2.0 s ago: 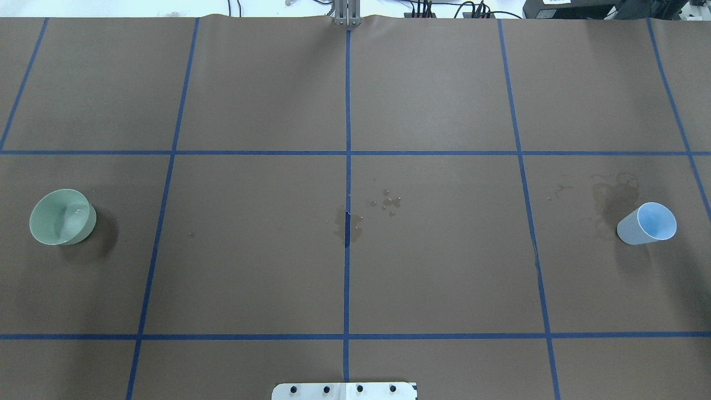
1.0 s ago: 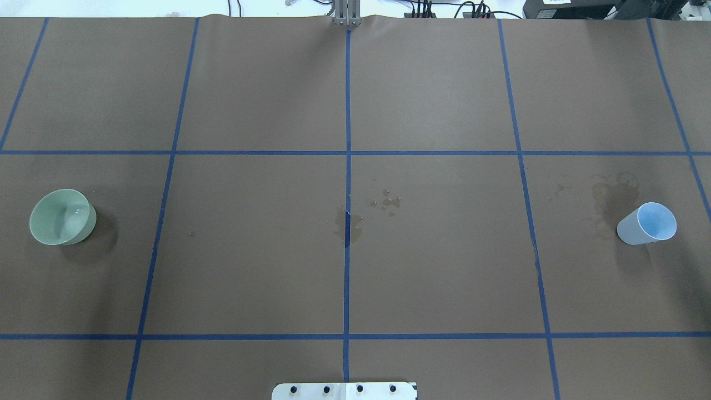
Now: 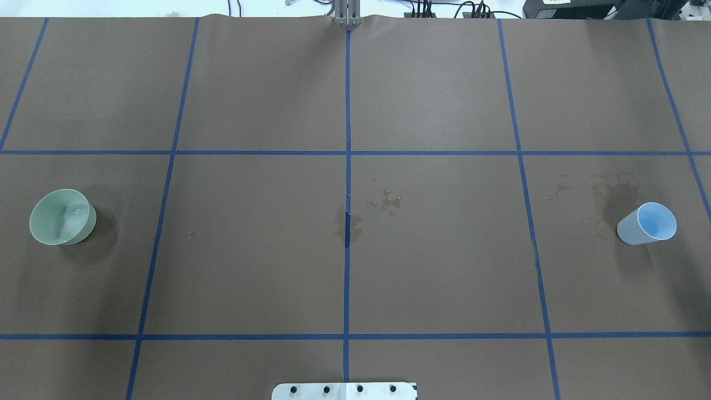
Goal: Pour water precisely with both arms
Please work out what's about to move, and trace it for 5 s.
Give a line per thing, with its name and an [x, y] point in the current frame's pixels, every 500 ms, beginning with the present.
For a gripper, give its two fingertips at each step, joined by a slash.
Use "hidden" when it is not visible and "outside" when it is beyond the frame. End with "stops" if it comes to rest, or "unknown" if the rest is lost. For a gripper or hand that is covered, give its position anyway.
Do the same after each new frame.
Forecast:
pale green bowl: [62, 218] [62, 218] [62, 218] [62, 218] [70, 214] [105, 198] [198, 181] [312, 196] [332, 199] [344, 208] [344, 208]
robot's left gripper: outside outside/[19, 191] [6, 197]/[44, 201] [20, 204]/[55, 209] [34, 210]/[53, 212] [84, 196]/[85, 196] [193, 184]/[194, 184] [286, 204]/[287, 204] [313, 208]/[314, 208] [317, 214]/[319, 213] [305, 209]/[336, 200]

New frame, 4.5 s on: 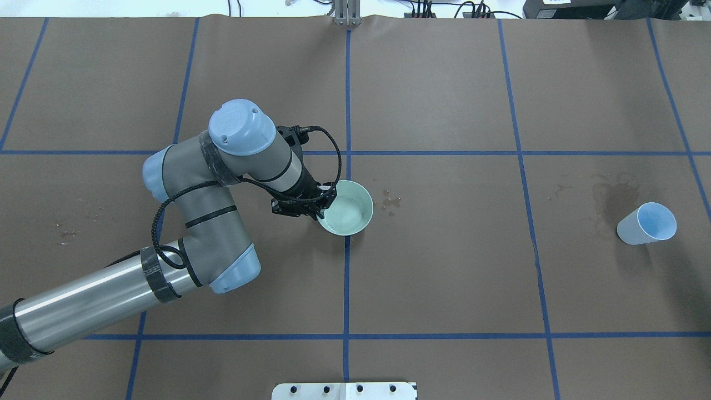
robot's left gripper: [317, 214]/[319, 213] [305, 209]/[336, 200] [276, 209]/[317, 196] [272, 207]/[313, 194] [270, 205]/[310, 191] [268, 203]/[309, 190] [265, 203]/[306, 190] stops
robot's right gripper: outside outside [709, 187]/outside [682, 213]/outside [677, 231]/[707, 212] [671, 242]/[700, 222] [654, 251]/[684, 231] [643, 253]/[673, 233] [631, 245]/[661, 226] [630, 240]/[660, 221] [627, 236]/[655, 220]

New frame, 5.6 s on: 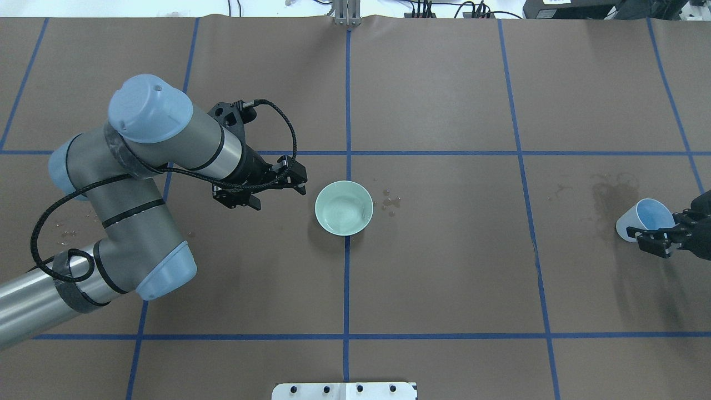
light blue cup: [644, 220] [613, 198] [534, 179] [457, 168] [416, 188] hidden hidden [372, 177] [373, 174] [377, 170] [379, 163]
robot's left gripper: [260, 202]/[301, 189] [256, 199]/[297, 185] [229, 194]/[270, 179] [183, 178]/[223, 162] [142, 171]/[182, 158] [130, 172]/[170, 160] [128, 173]/[168, 161] [127, 174]/[167, 162] [127, 173]/[167, 162] stops
robot's right gripper: [625, 225]/[648, 212] [598, 209]/[620, 195] [528, 182]/[553, 170] [437, 183]/[463, 169] [397, 200]/[423, 181] [381, 198]/[399, 171] [371, 200]/[380, 169] [372, 197]/[369, 165] [376, 194]/[365, 163] [381, 187]/[366, 157] [387, 180]/[370, 151]

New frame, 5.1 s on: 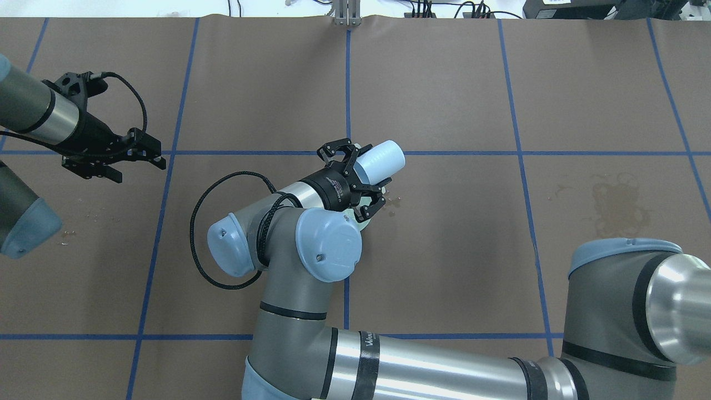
light blue cup: [379, 162] [378, 160] [395, 162] [453, 161] [528, 160] [588, 165] [613, 179] [614, 191] [608, 203] [600, 212] [600, 214]
robot's right gripper: [388, 180]/[370, 151] [385, 177]/[369, 148] [390, 179]/[387, 147] [462, 182]/[484, 153] [522, 176]/[551, 155] [573, 182]/[603, 168] [593, 187]/[623, 182] [602, 197]/[632, 196] [589, 209]/[619, 208] [582, 214]/[612, 216] [579, 214]/[621, 216]

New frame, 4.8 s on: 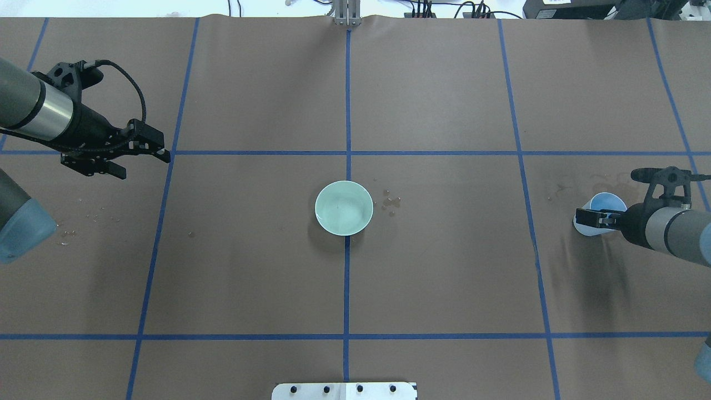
pale green bowl: [344, 208] [344, 208] [344, 208] [344, 208] [344, 208] [344, 208] [341, 204] [307, 191] [175, 202] [87, 209] [55, 213]
robot's left gripper: [127, 173]/[167, 158] [131, 173]/[172, 158] [176, 181]/[217, 167] [257, 193]/[298, 182] [289, 207]/[327, 197] [299, 214]/[328, 207] [317, 208]/[318, 207] [280, 196]/[281, 196] [149, 205]/[150, 205] [42, 203]/[43, 203] [28, 209]/[29, 209]
robot's right gripper: [579, 214]/[619, 216] [589, 215]/[631, 217] [617, 200]/[660, 201] [662, 188]/[706, 183] [702, 181]/outside [709, 179]/outside [709, 178]/outside [710, 176]/outside [708, 173]/outside outside outside

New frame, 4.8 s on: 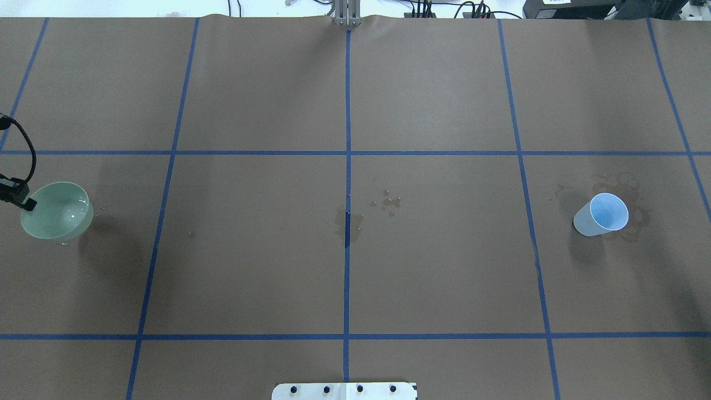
pale green bowl: [57, 211] [54, 215] [51, 220] stops
robot's left gripper: [31, 206]/[31, 207] [26, 212]/[27, 212] [16, 216]/[22, 217] outside/[2, 191] outside outside outside outside outside outside outside

